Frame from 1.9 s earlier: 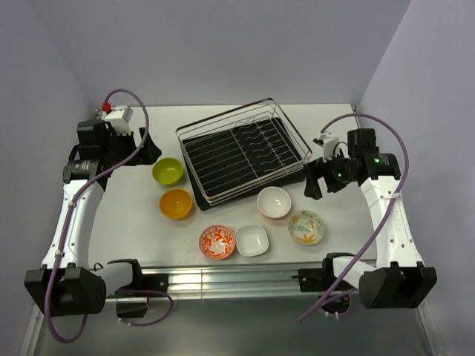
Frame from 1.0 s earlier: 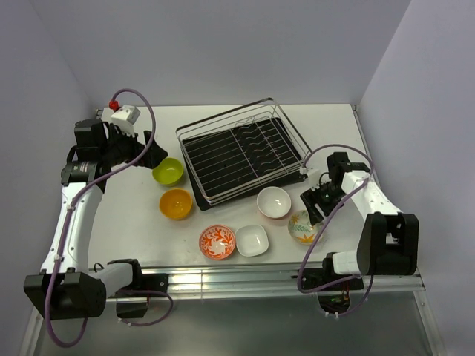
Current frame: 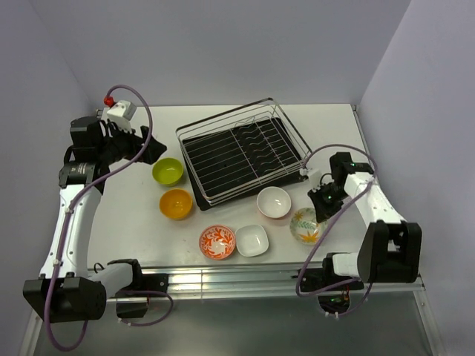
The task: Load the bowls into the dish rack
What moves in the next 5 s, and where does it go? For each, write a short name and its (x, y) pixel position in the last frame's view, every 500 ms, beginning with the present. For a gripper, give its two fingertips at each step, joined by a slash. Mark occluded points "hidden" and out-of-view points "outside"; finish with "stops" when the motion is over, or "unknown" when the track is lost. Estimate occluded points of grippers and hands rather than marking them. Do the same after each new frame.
white bowl with yellow flower and green leaves: (308, 225) (294, 160) (263, 141) (252, 140) (247, 142) (239, 140) (238, 130) (237, 130) (238, 131) (240, 132) (245, 128)
robot's left gripper: (144, 140)/(165, 146) (180, 125)/(198, 137) (221, 131)/(237, 143) (232, 135)/(246, 140) (239, 140)/(240, 141) (238, 140)/(238, 140) (240, 130)/(240, 130) (241, 130)/(241, 130) (242, 134)/(242, 134) (241, 135)/(242, 135) (226, 135)/(233, 133)
robot's right gripper: (318, 220)/(318, 220) (306, 151)/(306, 151) (279, 138)/(279, 138) (267, 137)/(267, 137) (250, 139)/(272, 132) (251, 136)/(269, 129) (245, 136)/(255, 134) (241, 138)/(251, 136) (242, 137)/(250, 135) (241, 138)/(249, 136) (246, 133)/(257, 131)

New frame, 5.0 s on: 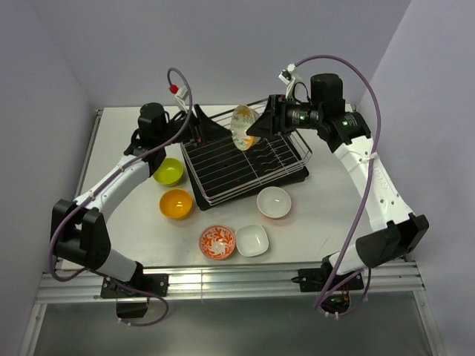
white bowl with yellow flower and green leaves: (246, 128) (263, 109) (272, 113) (272, 117) (269, 116) (267, 120) stops
robot's left gripper: (224, 135)/(231, 133) (200, 124)/(213, 130) (192, 132)/(207, 139) (189, 134)/(205, 141) (186, 133)/(203, 139) (184, 133)/(200, 139) (183, 134)/(200, 140) (182, 137)/(198, 142) (178, 163)/(193, 178) (193, 202)/(194, 225) (221, 220)/(212, 237)
robot's right gripper: (247, 131)/(258, 129) (257, 116)/(272, 108) (263, 123)/(277, 112) (265, 122)/(278, 111) (264, 126)/(275, 114) (263, 129)/(274, 116) (260, 130)/(275, 114) (251, 128)/(266, 111) (247, 125)/(265, 108) (268, 141)/(288, 129) (277, 142)/(298, 132)

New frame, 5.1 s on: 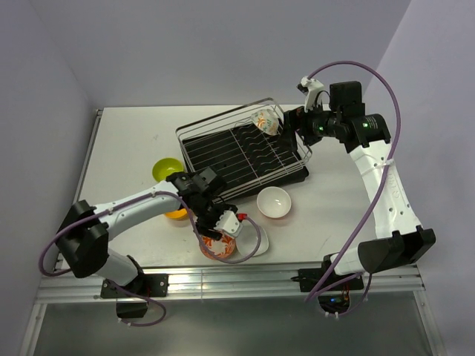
red-orange and white patterned bowl: (217, 242) (215, 243) (211, 245) (215, 243) (228, 223) (239, 163) (239, 128) (240, 128) (242, 128) (248, 129) (267, 128)
robot's left gripper: (225, 223)/(215, 239) (229, 222)/(220, 235) (224, 229)/(221, 233) (219, 239)/(218, 241) (234, 206)/(234, 207) (224, 133)/(225, 134) (227, 122)/(228, 123) (230, 125)/(231, 126) (231, 126)/(232, 126) (223, 123)/(233, 123) (204, 122)/(217, 122)
robot's right gripper: (277, 143)/(298, 133) (278, 143)/(298, 132) (279, 143)/(299, 133) (279, 139)/(299, 130) (287, 119)/(305, 113) (279, 118)/(291, 118) (253, 126)/(264, 127) (243, 128)/(254, 133) (242, 128)/(249, 133) (249, 128)/(257, 133) (262, 124)/(276, 124)

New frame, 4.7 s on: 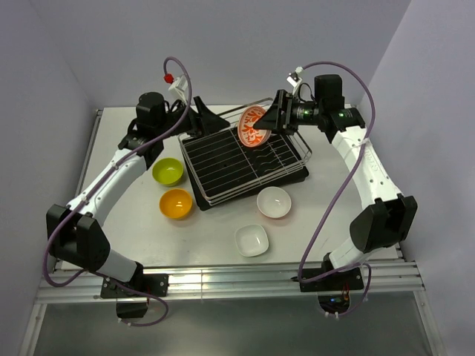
red-orange and white patterned bowl: (255, 126) (276, 129) (288, 134) (290, 141) (288, 146) (287, 146) (282, 148) (277, 150) stops
robot's left gripper: (217, 123)/(229, 123) (197, 123)/(211, 125) (193, 129)/(208, 131) (192, 131)/(207, 133) (192, 133)/(206, 135) (192, 135)/(206, 136) (190, 138)/(204, 141) (182, 141)/(198, 142) (173, 142)/(190, 143) (171, 143)/(188, 143) (169, 146)/(186, 146)
robot's right gripper: (253, 126)/(263, 130) (271, 129)/(288, 127) (281, 139)/(298, 133) (281, 147)/(297, 140) (279, 149)/(295, 141) (278, 150)/(294, 142) (268, 155)/(287, 144) (264, 159)/(283, 148) (262, 157)/(282, 146) (269, 142)/(281, 138) (273, 147)/(280, 145)

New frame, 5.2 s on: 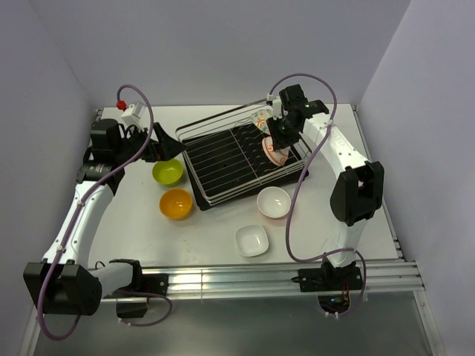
lime green bowl: (168, 171) (168, 171) (168, 171) (168, 171) (168, 171) (167, 172) (169, 154) (188, 111) (231, 125) (237, 124) (238, 130)
robot's left gripper: (168, 147)/(185, 146) (157, 155)/(175, 151) (139, 163)/(156, 158) (145, 173)/(158, 168) (147, 174)/(159, 170) (154, 176)/(158, 175) (151, 161)/(152, 161) (169, 97)/(169, 97) (217, 117)/(217, 118) (223, 115)/(223, 115) (214, 113)/(236, 120)
robot's right gripper: (274, 150)/(281, 148) (264, 142)/(285, 134) (269, 121)/(292, 112) (266, 122)/(289, 114) (271, 142)/(291, 136) (271, 145)/(291, 140) (267, 135)/(287, 132) (257, 110)/(277, 105) (247, 118)/(267, 113) (248, 121)/(260, 118) (248, 127)/(248, 127)

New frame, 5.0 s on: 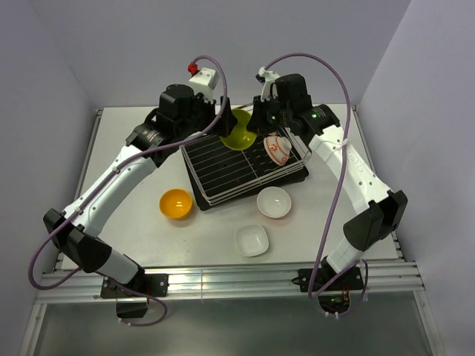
lime green bowl: (238, 130) (240, 131) (237, 133) (237, 133) (237, 133) (223, 124) hidden hidden hidden hidden (200, 141)
robot's left gripper: (214, 113)/(236, 120) (211, 124)/(225, 123) (221, 137)/(228, 132) (228, 140)/(234, 137) (228, 140)/(233, 137) (214, 128)/(225, 126) (198, 120)/(215, 119) (205, 130)/(222, 135) (207, 138)/(220, 147) (203, 142)/(215, 152) (195, 142)/(207, 153)
robot's right gripper: (248, 127)/(248, 127) (248, 129)/(248, 129) (242, 132)/(242, 132) (242, 132)/(242, 132) (238, 132)/(246, 130) (239, 133)/(254, 127) (266, 120)/(282, 117) (273, 122)/(293, 119) (276, 123)/(296, 120) (279, 127)/(298, 124) (278, 130)/(297, 127)

